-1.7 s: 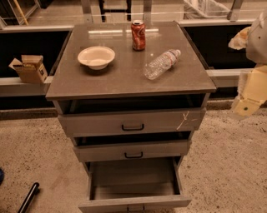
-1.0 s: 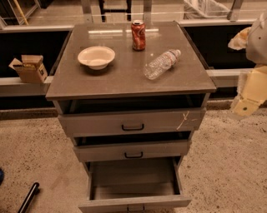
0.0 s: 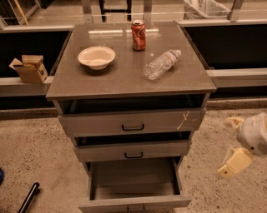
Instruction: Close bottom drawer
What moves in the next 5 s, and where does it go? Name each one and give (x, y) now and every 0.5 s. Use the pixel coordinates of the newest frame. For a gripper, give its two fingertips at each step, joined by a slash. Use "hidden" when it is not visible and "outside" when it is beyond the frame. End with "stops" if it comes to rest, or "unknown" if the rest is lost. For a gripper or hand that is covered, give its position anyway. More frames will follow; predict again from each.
white robot gripper with yellow fingers: (224, 122)/(218, 174) (227, 125)/(217, 179) (217, 139)/(207, 194) (210, 148)/(198, 199) (201, 152)/(190, 200) (188, 156)/(179, 202) (168, 164)/(163, 208) (165, 170)/(160, 211) (162, 182)/(159, 209) (157, 199)/(156, 207) (154, 208)/(153, 210)

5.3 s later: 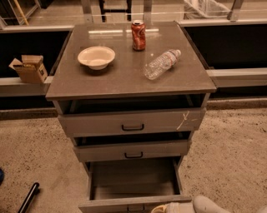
gray drawer with black handle: (134, 187) (134, 187) (134, 184) (134, 180) (134, 180) (134, 175) (133, 170) (133, 167) (133, 166) (133, 162) (133, 160)
white robot gripper with yellow fingers: (152, 211)/(151, 211) (148, 209)/(148, 211) (146, 205)/(145, 207) (144, 198)/(144, 201) (144, 198)/(144, 201) (147, 192)/(146, 194) (147, 188)/(146, 190) (146, 184)/(145, 186) (146, 182)/(145, 184) (154, 174)/(142, 196) (157, 171)/(140, 201)

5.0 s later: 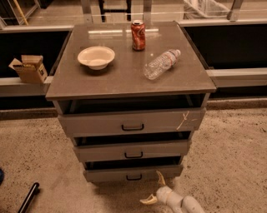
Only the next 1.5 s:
white robot gripper with yellow fingers: (157, 171)/(140, 201) (155, 170)/(140, 201) (154, 168)/(140, 198) (154, 166)/(141, 195)

